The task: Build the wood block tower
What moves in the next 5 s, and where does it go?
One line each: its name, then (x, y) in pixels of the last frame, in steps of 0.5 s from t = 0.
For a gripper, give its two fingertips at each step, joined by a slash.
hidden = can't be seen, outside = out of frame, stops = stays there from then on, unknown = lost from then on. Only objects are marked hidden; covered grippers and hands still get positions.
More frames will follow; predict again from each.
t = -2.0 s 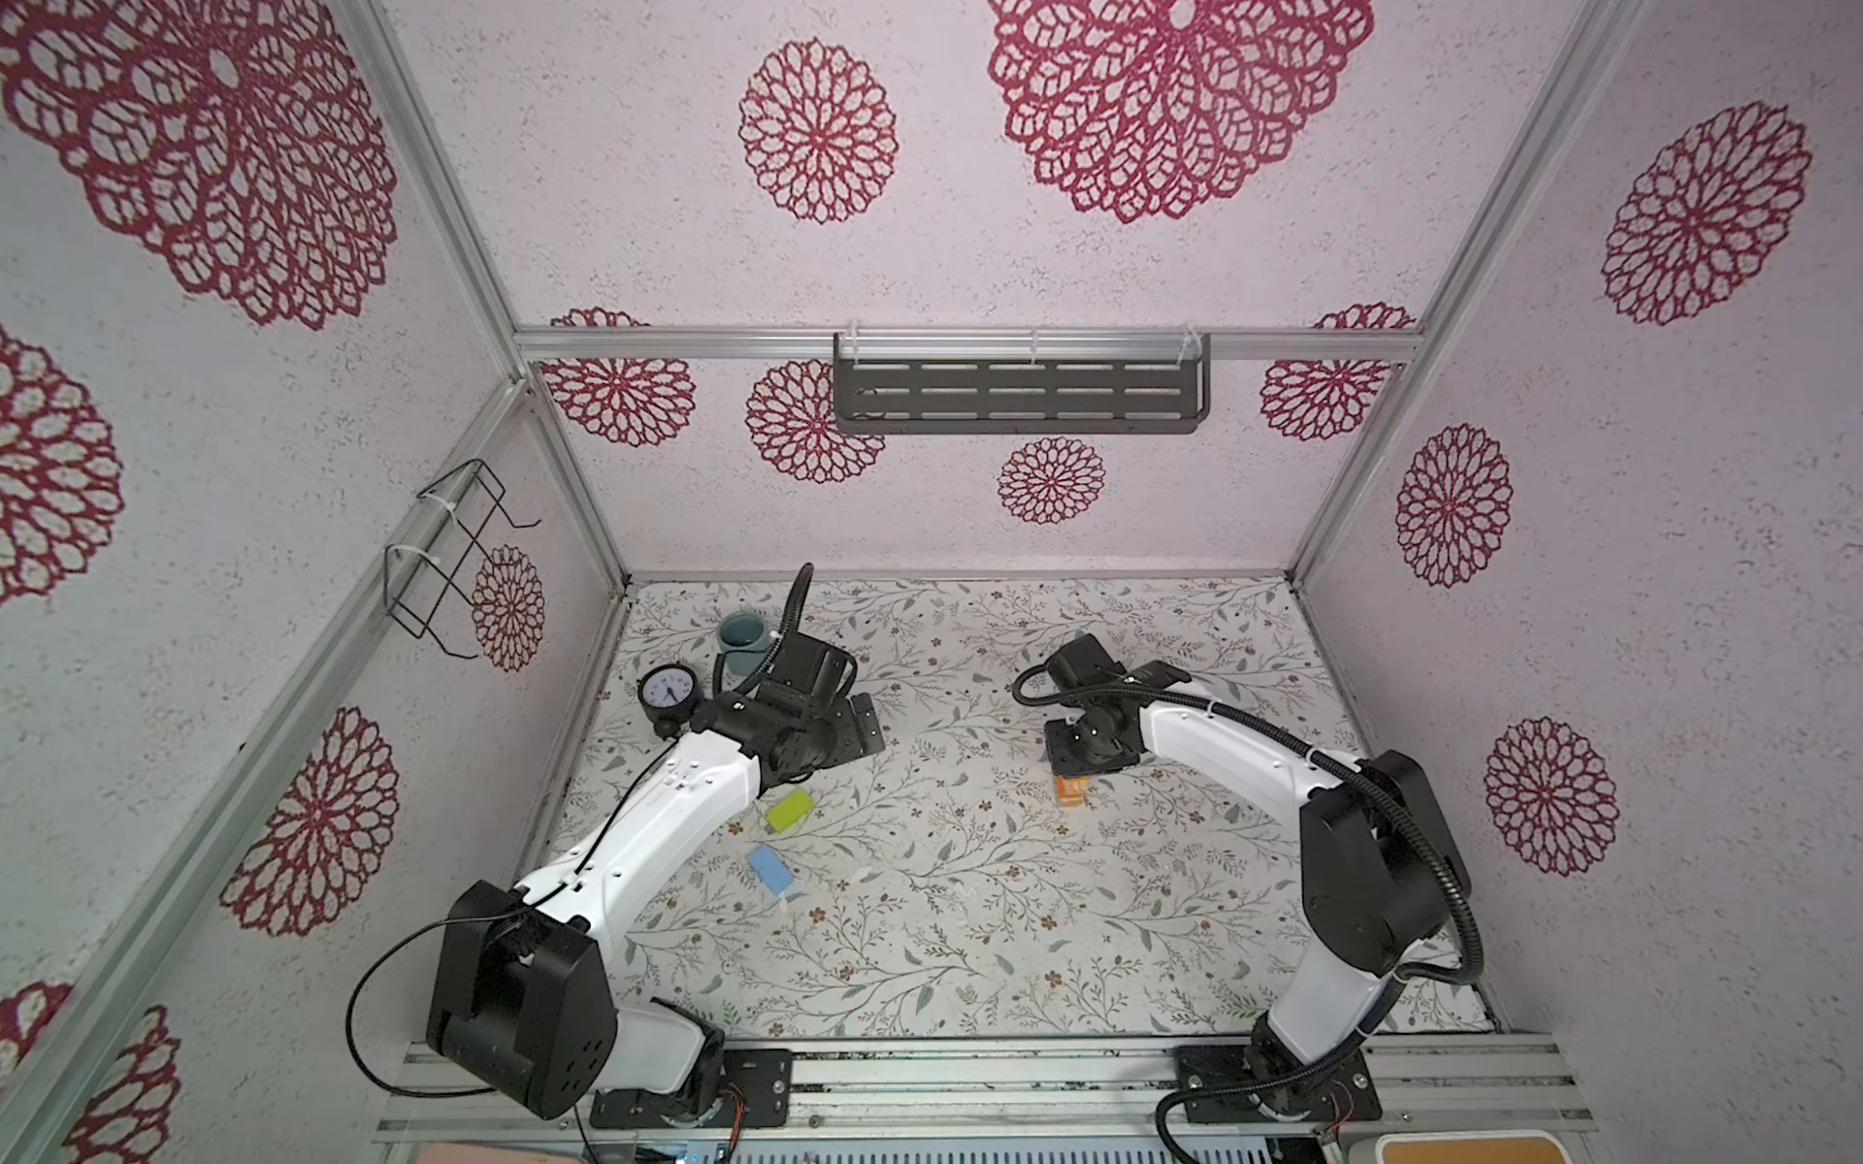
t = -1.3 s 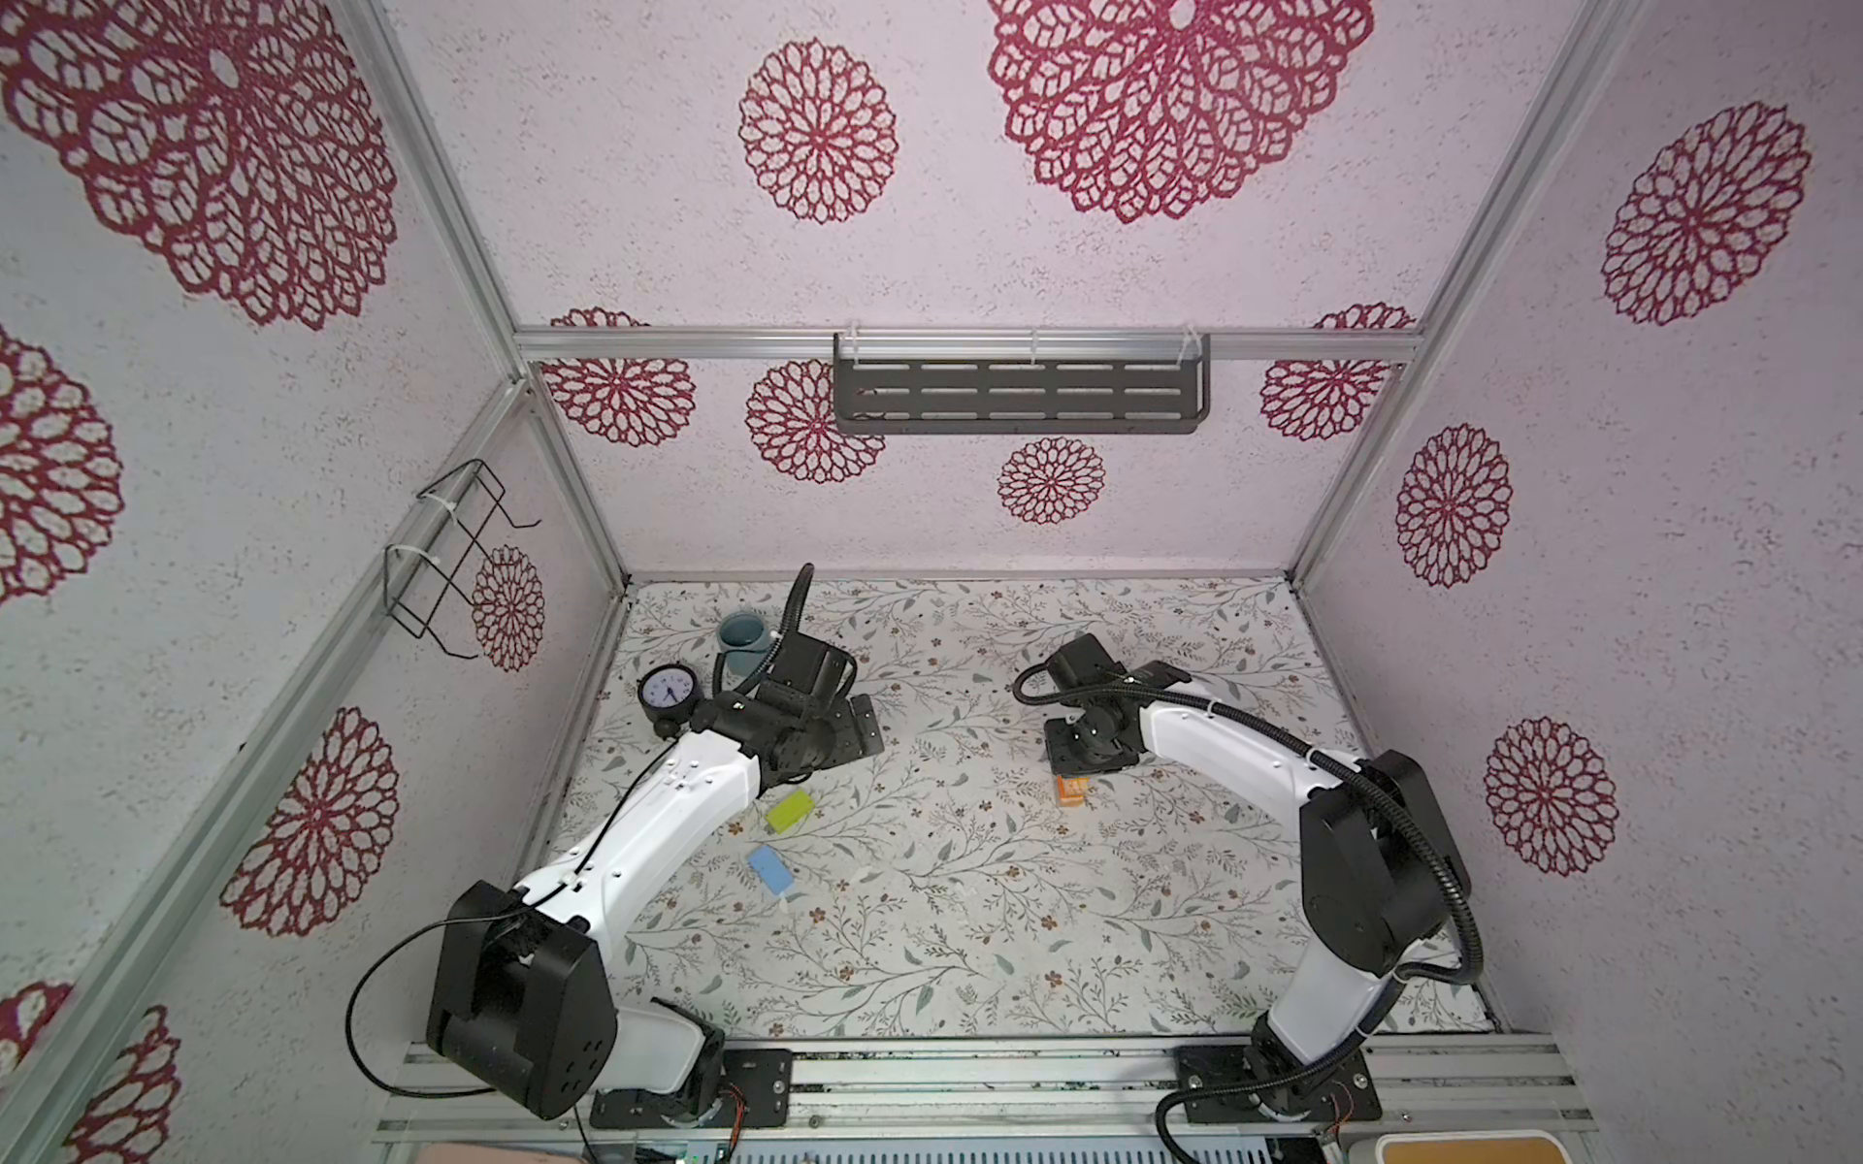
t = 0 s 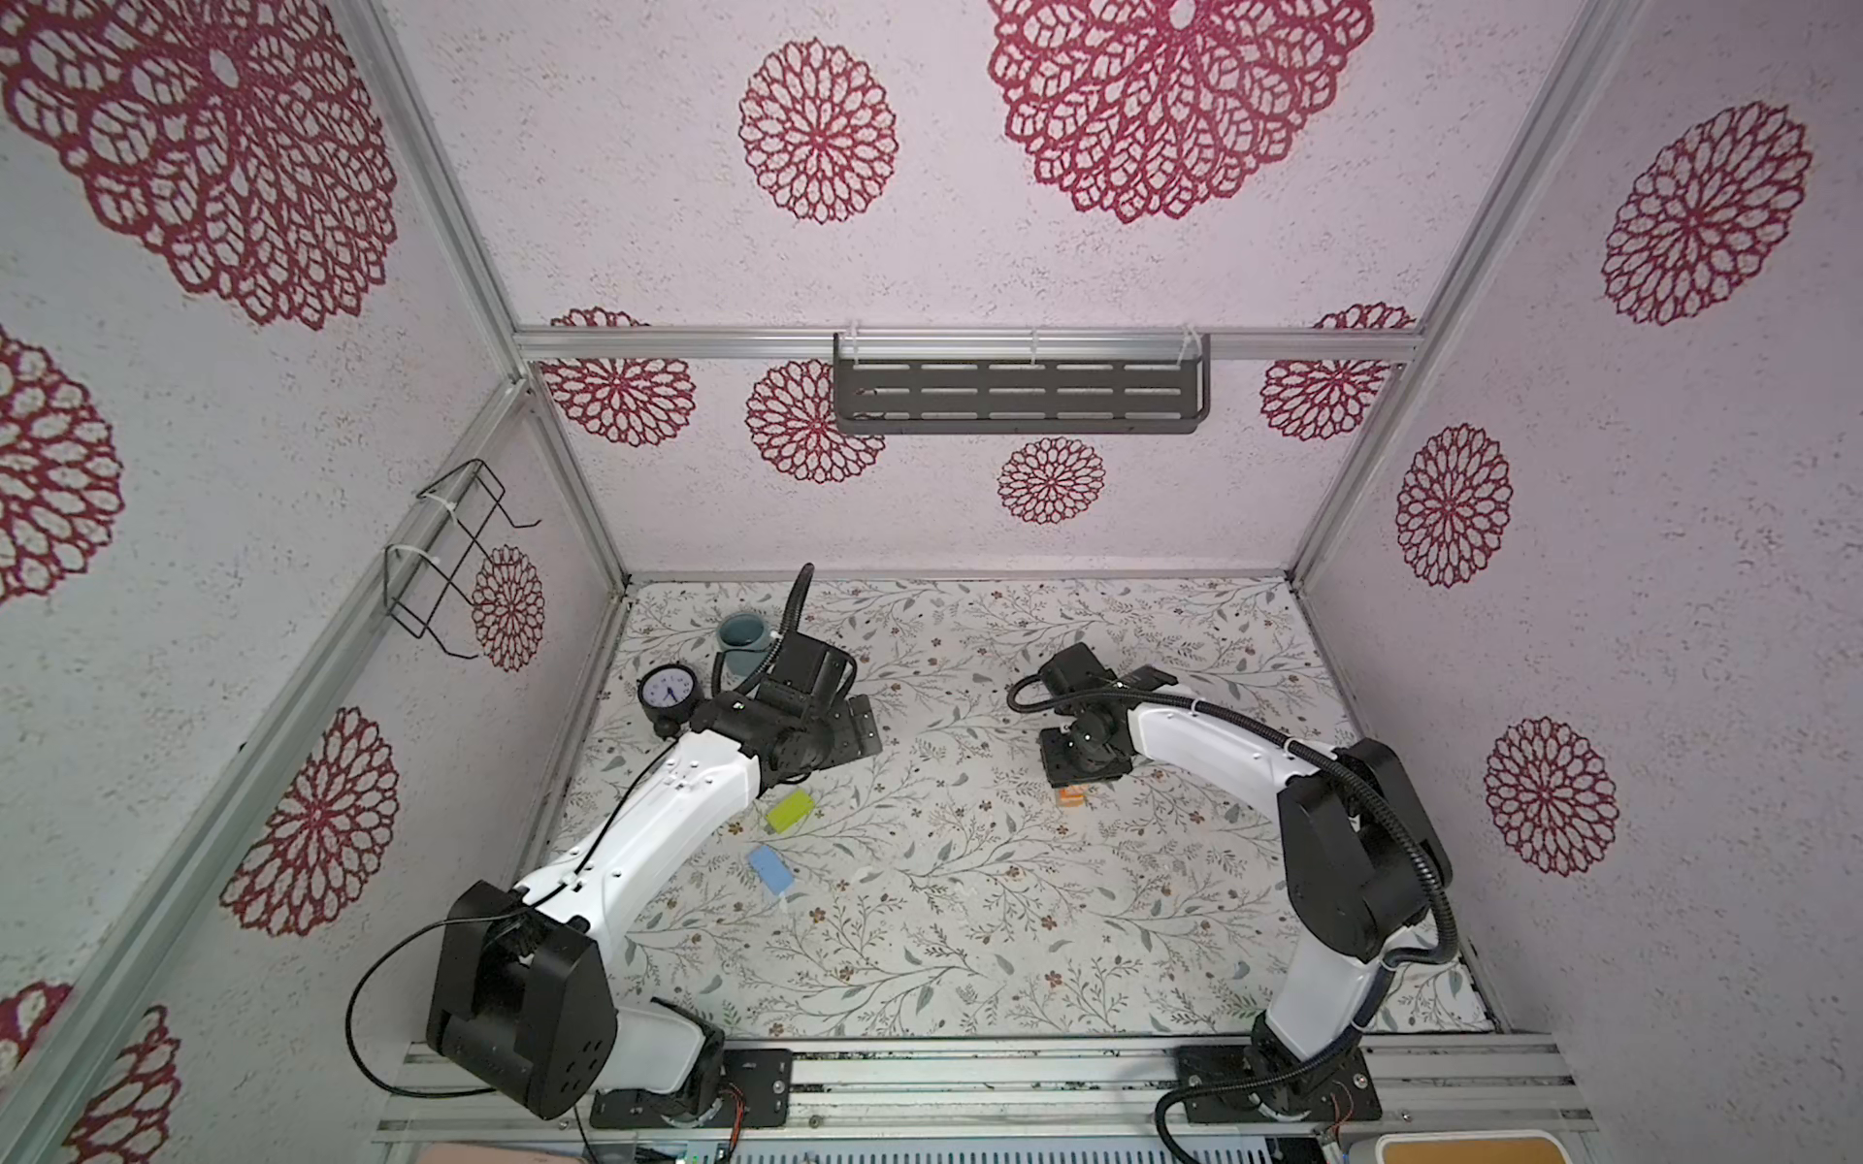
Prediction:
green block: (789, 812) (789, 812) (789, 812) (789, 812) (789, 812) (789, 812) (788, 812) (783, 815) (788, 811) (821, 779) (895, 708)
robot's left gripper: (795, 753)/(867, 731) (794, 753)/(867, 731) (791, 753)/(862, 730) (772, 765)/(826, 745) (762, 819)/(817, 794) (755, 832)/(817, 809) (744, 828)/(803, 805) (758, 816)/(794, 801) (772, 810)/(791, 802) (808, 770)/(829, 763) (886, 691)/(909, 687)
robot's right gripper: (1053, 773)/(1084, 770) (1056, 774)/(1082, 771) (1049, 774)/(1090, 769) (1062, 740)/(1108, 737) (1072, 740)/(1117, 740) (1067, 734)/(1112, 734) (1066, 735)/(1110, 735) (1065, 735)/(1110, 735) (1066, 735)/(1110, 735) (1072, 731)/(1118, 732) (1129, 747)/(1173, 761)

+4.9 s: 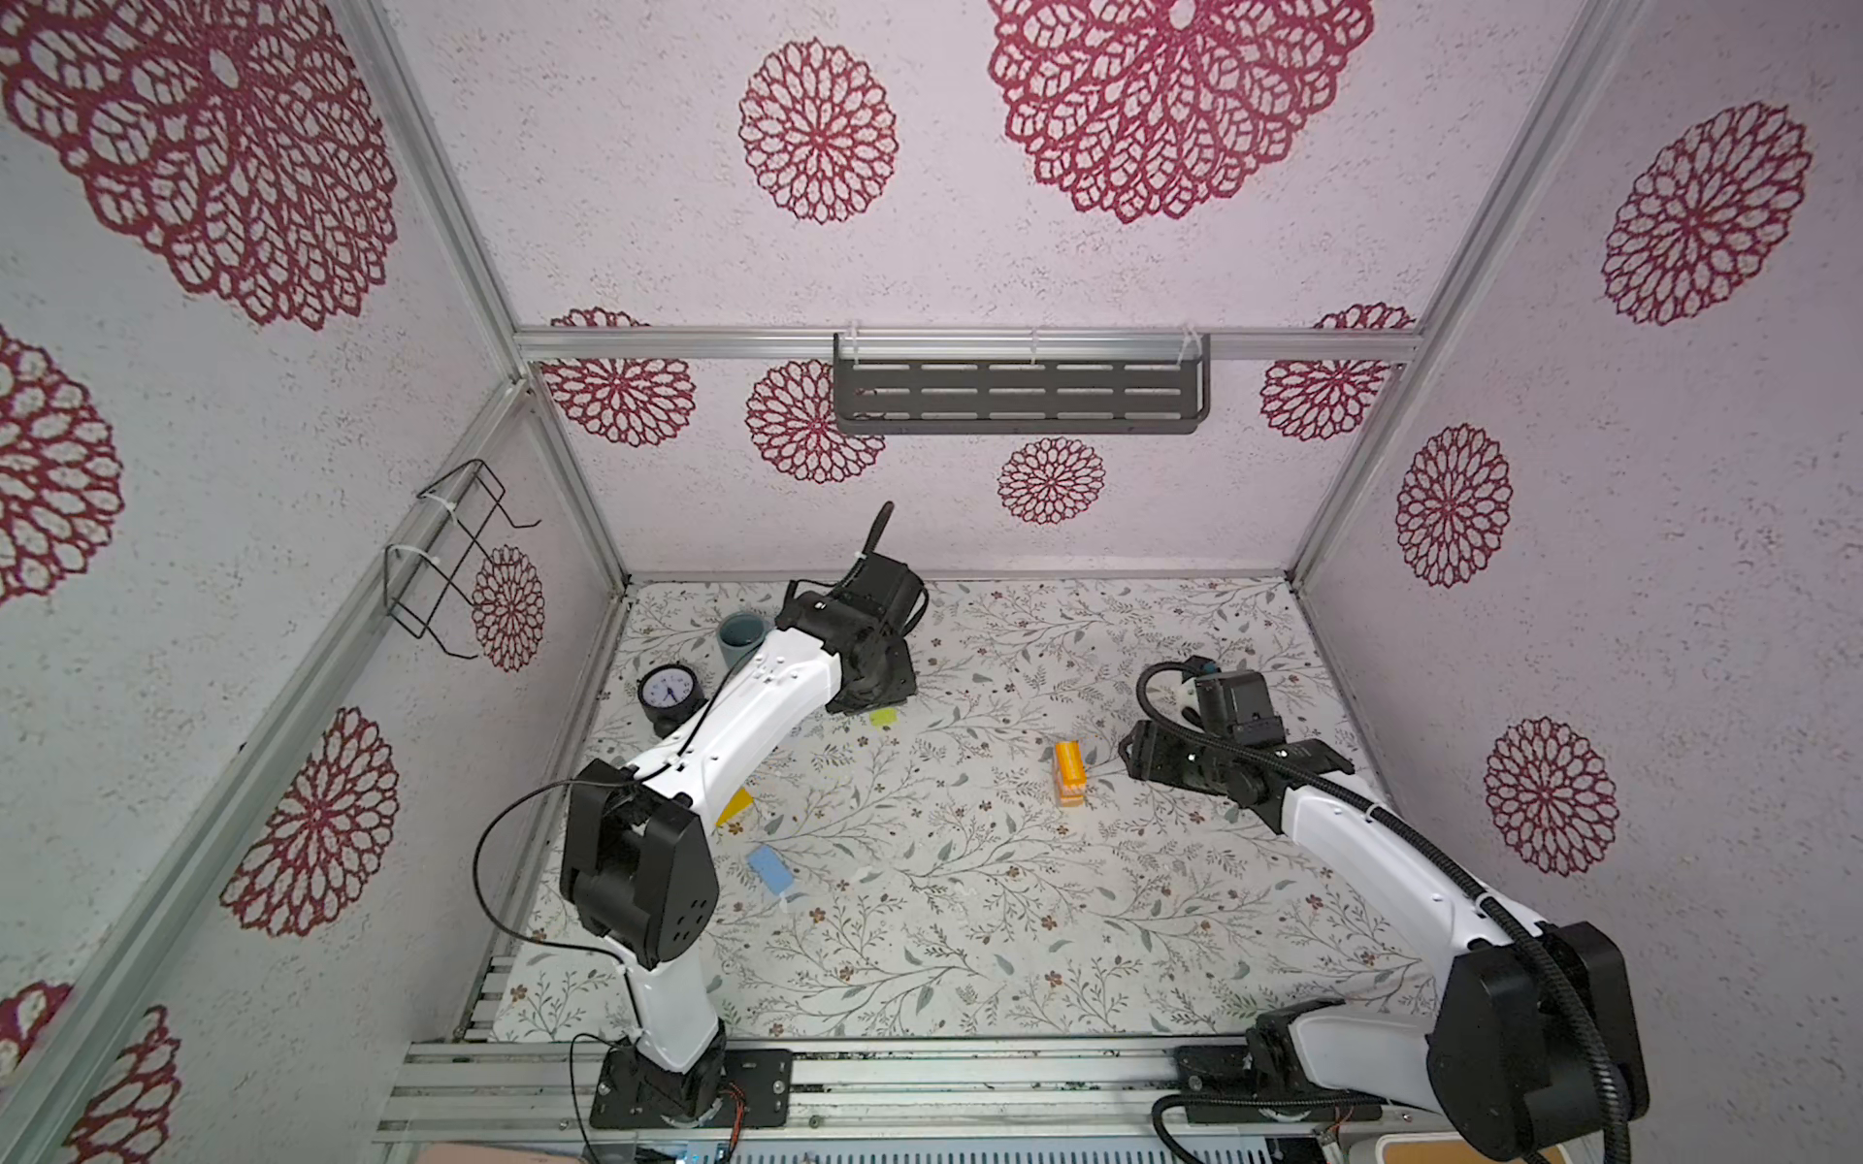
green block: (882, 707) (949, 710) (1025, 707) (1062, 722) (1072, 746) stops
robot's left gripper: (868, 696)/(891, 691) (937, 698)/(959, 695) (1015, 694)/(1037, 691) (1049, 712)/(1071, 707) (1060, 736)/(1082, 731) (1059, 744)/(1080, 739) stops
robot's right gripper: (1120, 748)/(1165, 759) (1158, 754)/(1196, 779) (1175, 736)/(1215, 779) stops

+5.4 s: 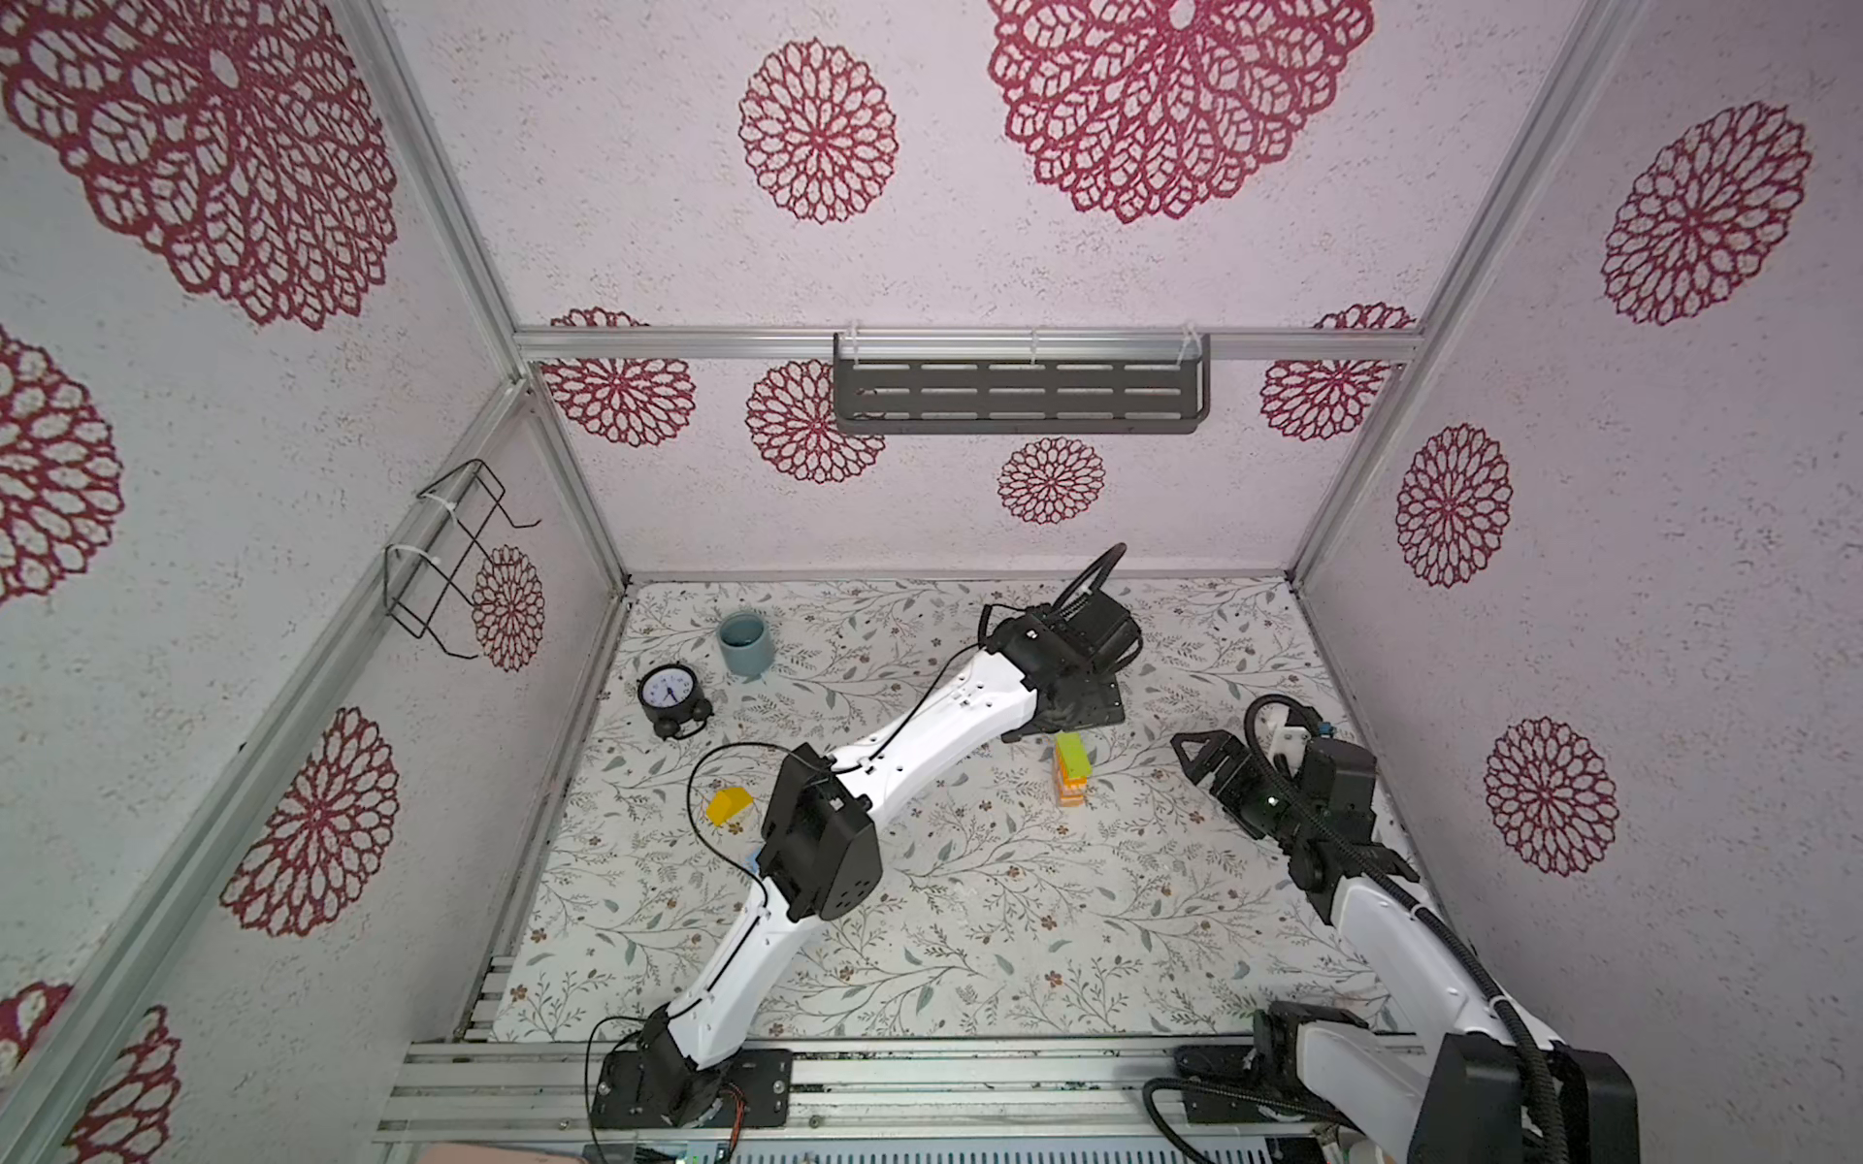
robot's left gripper: (1023, 720)/(1097, 705) (895, 703)/(973, 684) (707, 747)/(783, 703) (624, 807)/(692, 744) (623, 812)/(690, 749) (613, 811)/(682, 748) (611, 812)/(680, 749) (621, 809)/(690, 748) (696, 777)/(762, 729) (787, 751)/(855, 717) (850, 739)/(918, 713)
robot's right gripper: (1175, 740)/(1214, 779) (1106, 711)/(1147, 727) (924, 705)/(965, 702) (789, 783)/(832, 763) (764, 844)/(806, 816) (748, 869)/(789, 839) (755, 880)/(781, 859) (781, 871)/(799, 855) (884, 760)/(905, 752) (995, 725)/(1017, 721) (1057, 737)/(1079, 735)

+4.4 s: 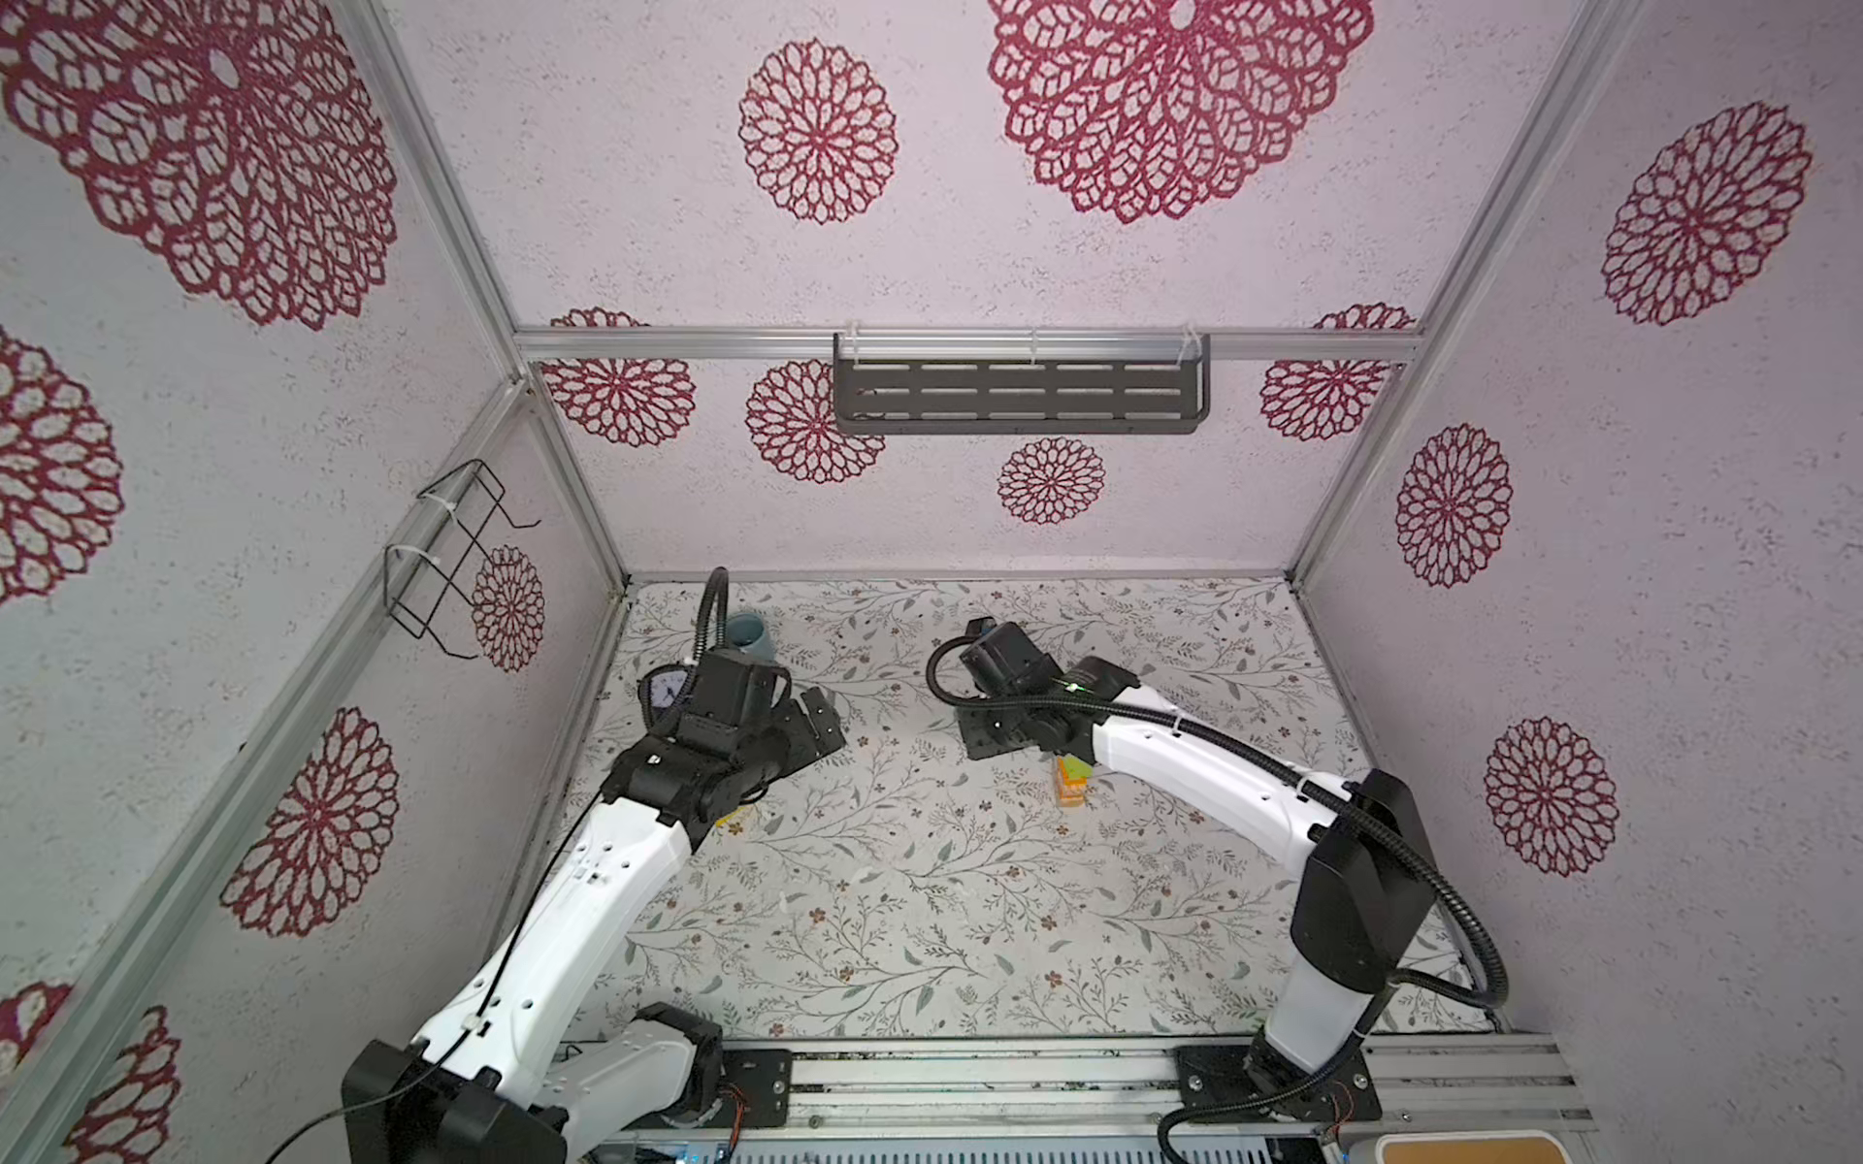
robot's left gripper: (769, 753)/(837, 717) (847, 740)/(915, 713) (852, 744)/(919, 717) (852, 746)/(920, 720) (852, 748)/(920, 722) (852, 747)/(919, 721) (794, 751)/(862, 717) (722, 827)/(752, 805) (734, 849)/(742, 843) (740, 833)/(742, 831) (742, 797)/(743, 796)
robot's right gripper: (970, 727)/(992, 722) (1051, 734)/(1073, 732) (1067, 736)/(1089, 735) (1062, 743)/(1084, 741) (1061, 748)/(1083, 746) (1056, 749)/(1088, 745) (1055, 737)/(1092, 733) stops

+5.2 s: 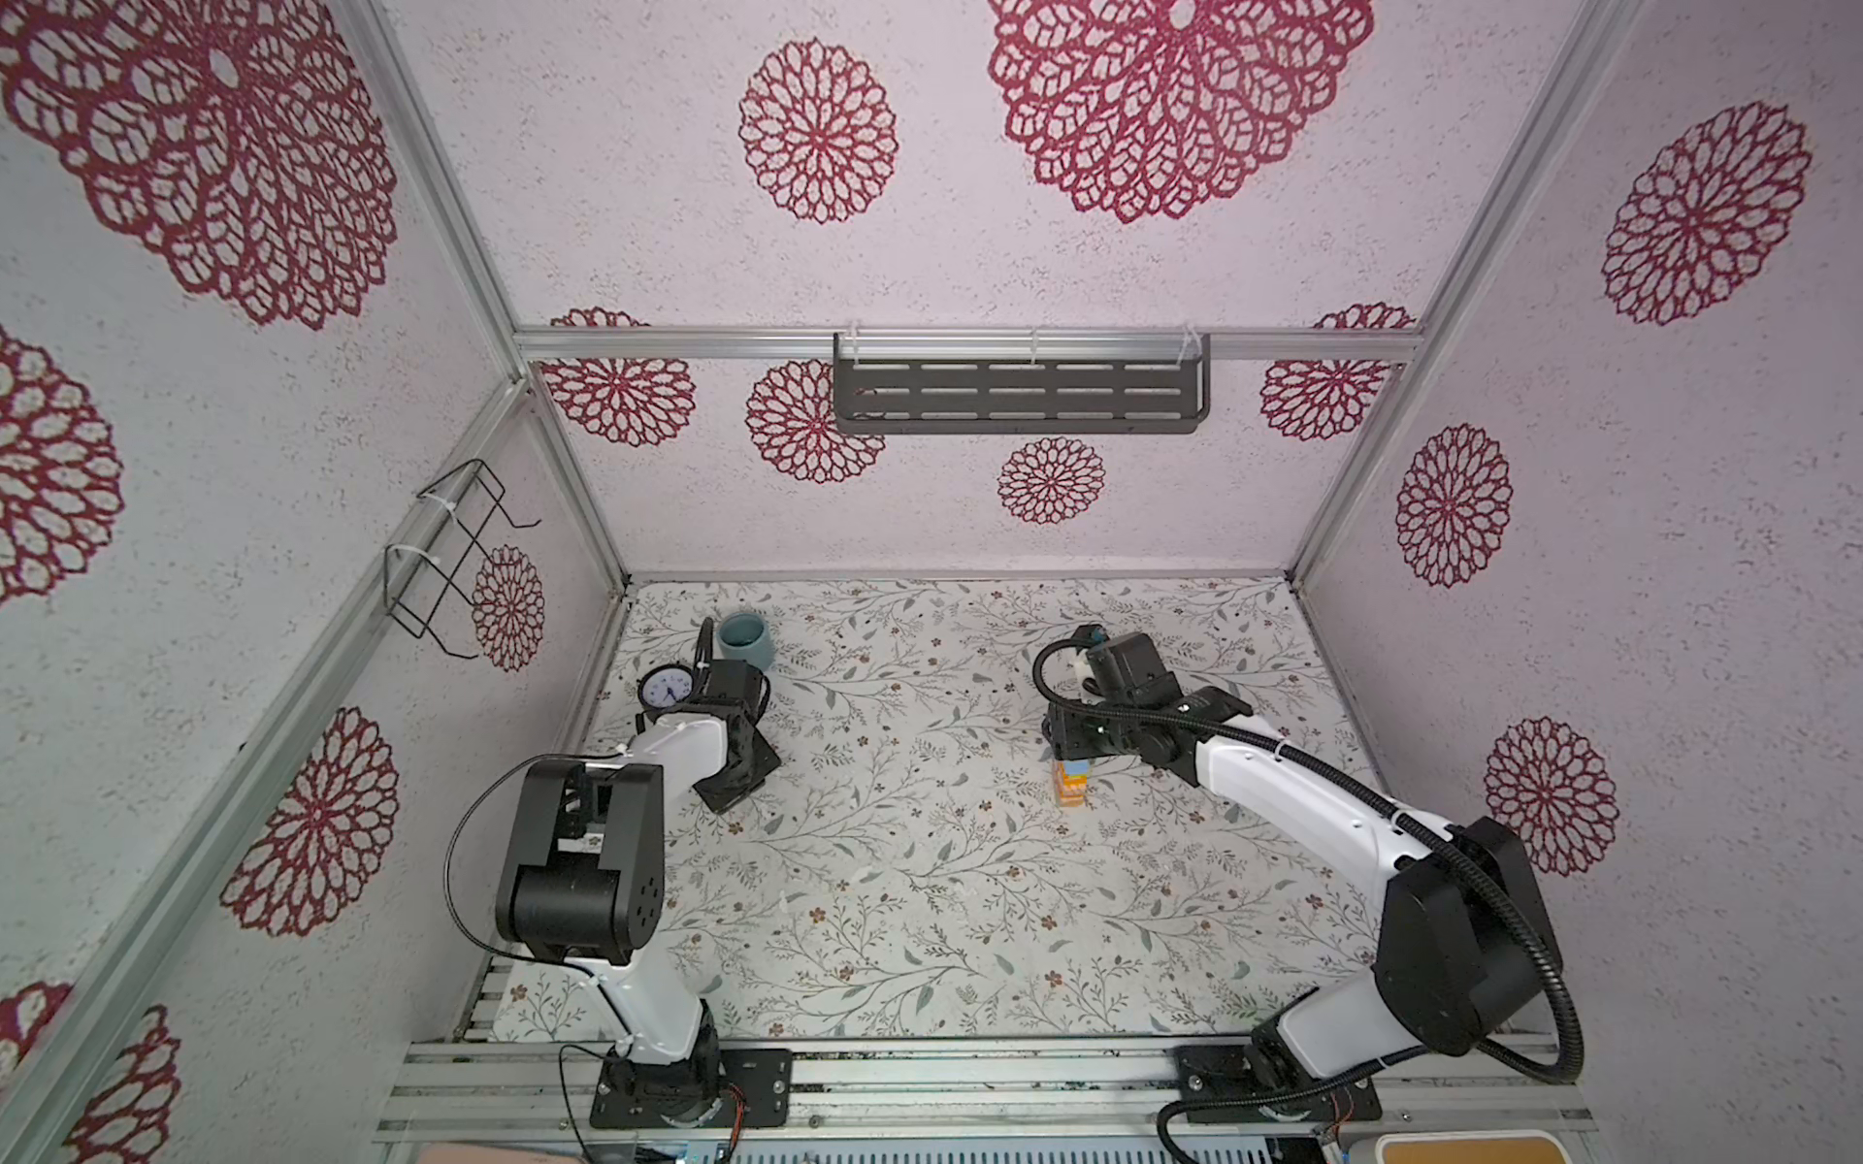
robot's left gripper: (740, 785)/(742, 784) (705, 766)/(740, 742) (700, 798)/(733, 778) (699, 807)/(738, 783) (711, 794)/(730, 783) (748, 743)/(769, 734) (877, 673)/(901, 670) (990, 676)/(1014, 676) (1043, 695)/(1067, 692) (1064, 711)/(1087, 707) (1062, 724)/(1086, 719)
robot's right gripper: (1045, 729)/(1085, 725) (1043, 729)/(1085, 725) (1041, 727)/(1086, 723) (1042, 727)/(1088, 722) (1043, 726)/(1089, 722) (1059, 726)/(1105, 724) (1131, 740)/(1175, 754) (1160, 740)/(1199, 761) stops

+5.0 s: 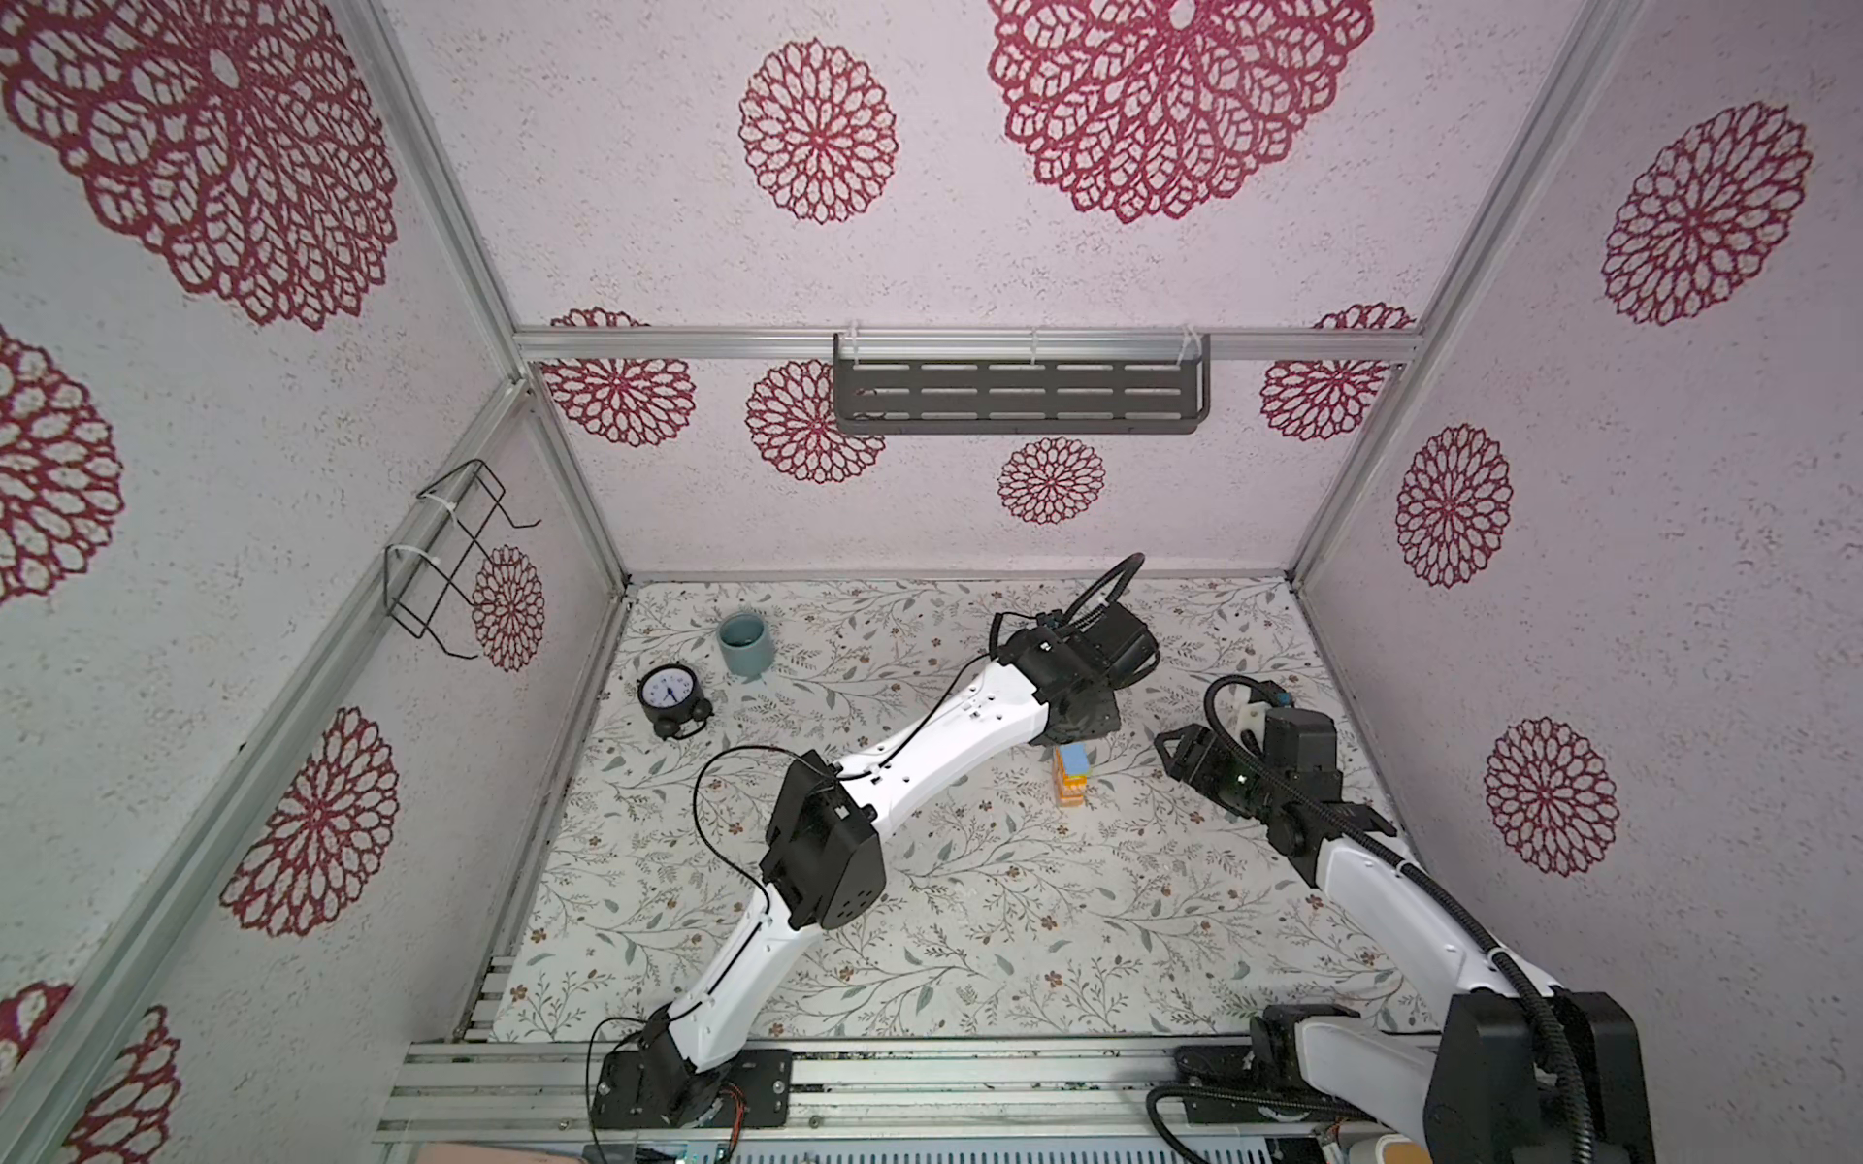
robot's left gripper: (1062, 723)/(1086, 718) (1061, 745)/(1084, 741) (1061, 743)/(1085, 739) (1061, 743)/(1085, 739) (1061, 743)/(1086, 738) (1061, 742)/(1089, 737) (1061, 742)/(1091, 737) (1058, 743)/(1094, 736) (1029, 709)/(1109, 702) (747, 629)/(827, 592) (616, 706)/(694, 667)
robot's right gripper: (1157, 740)/(1194, 763) (1157, 740)/(1194, 763) (1157, 740)/(1194, 763) (1157, 740)/(1194, 763) (1157, 739)/(1194, 762) (1157, 737)/(1194, 760) (1157, 737)/(1194, 760) (1157, 737)/(1194, 760) (1158, 733)/(1197, 757) (1198, 705)/(1254, 739) (1237, 717)/(1307, 747)

